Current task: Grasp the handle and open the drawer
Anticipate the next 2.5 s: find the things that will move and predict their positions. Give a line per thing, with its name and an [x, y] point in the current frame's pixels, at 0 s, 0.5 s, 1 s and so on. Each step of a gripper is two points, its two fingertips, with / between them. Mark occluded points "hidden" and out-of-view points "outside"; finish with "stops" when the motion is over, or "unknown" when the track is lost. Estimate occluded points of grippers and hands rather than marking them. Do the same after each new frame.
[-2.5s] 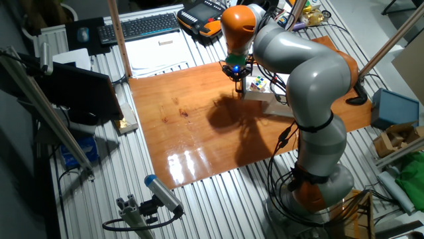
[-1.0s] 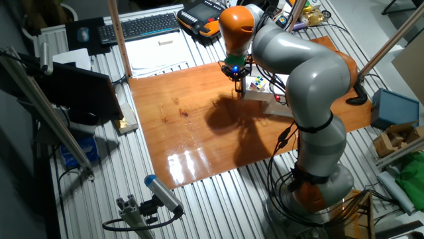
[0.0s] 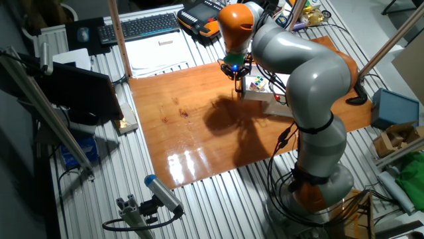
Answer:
gripper: [232, 79]/[235, 79] [235, 77]/[236, 77] [237, 76]/[237, 76] [240, 75]/[240, 75] [242, 77]/[242, 77] [242, 79]/[242, 79]

